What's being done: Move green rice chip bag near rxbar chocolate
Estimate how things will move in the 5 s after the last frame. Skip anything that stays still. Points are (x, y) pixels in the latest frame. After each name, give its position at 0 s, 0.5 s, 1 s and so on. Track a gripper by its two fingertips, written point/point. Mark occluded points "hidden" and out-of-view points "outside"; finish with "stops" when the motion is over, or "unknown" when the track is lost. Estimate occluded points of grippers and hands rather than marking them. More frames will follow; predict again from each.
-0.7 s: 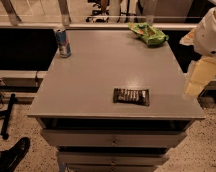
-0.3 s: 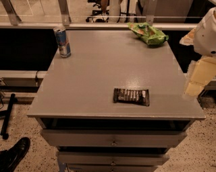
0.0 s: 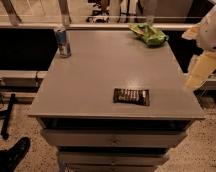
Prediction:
green rice chip bag: (148, 34) (148, 34) (148, 34) (148, 34) (148, 34) (148, 34) (148, 34) (148, 34) (148, 32) (148, 30) (145, 27)
robot gripper: (187, 90)/(183, 36) (182, 74)/(184, 24) (174, 66)/(182, 20) (165, 61)/(177, 19) (157, 56)/(172, 17) (150, 49)/(166, 19) (146, 47)/(161, 21) (144, 46)/(157, 24) (146, 40)/(153, 29) (147, 37)/(152, 28) (146, 33)/(152, 23)

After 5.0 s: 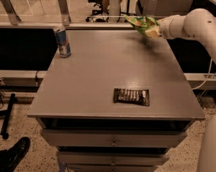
green rice chip bag: (145, 27) (142, 27) (139, 28) (138, 38) (139, 49) (140, 60) (140, 69) (141, 75) (141, 77) (143, 78) (143, 78)
robot gripper: (146, 33)/(152, 23) (145, 33)/(151, 22) (143, 34)/(151, 21) (144, 45)/(151, 29) (147, 58)/(152, 40) (151, 69)/(154, 51) (153, 78)/(155, 60) (154, 85)/(156, 66) (154, 87)/(156, 68) (158, 99)/(160, 58) (170, 93)/(174, 31)

